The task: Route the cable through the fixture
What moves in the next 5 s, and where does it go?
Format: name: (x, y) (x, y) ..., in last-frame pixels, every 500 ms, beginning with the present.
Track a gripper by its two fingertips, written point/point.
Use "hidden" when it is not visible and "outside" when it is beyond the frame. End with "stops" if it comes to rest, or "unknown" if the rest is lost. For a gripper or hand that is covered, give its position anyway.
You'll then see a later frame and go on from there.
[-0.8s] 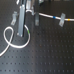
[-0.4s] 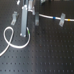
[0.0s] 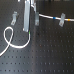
white cable with colored bands: (28, 28) (28, 28) (28, 27) (28, 27) (28, 27) (28, 26) (28, 26) (28, 26) (28, 26) (27, 25) (27, 25)
robot gripper: (35, 12)/(35, 10) (35, 11)/(35, 9) (34, 10)/(35, 9) (35, 10)/(35, 8) (35, 9)/(36, 8) (35, 10)/(36, 9) (34, 10)/(35, 10) (34, 12)/(35, 11) (34, 14)/(35, 13) (34, 15)/(35, 14) (34, 16)/(35, 15)

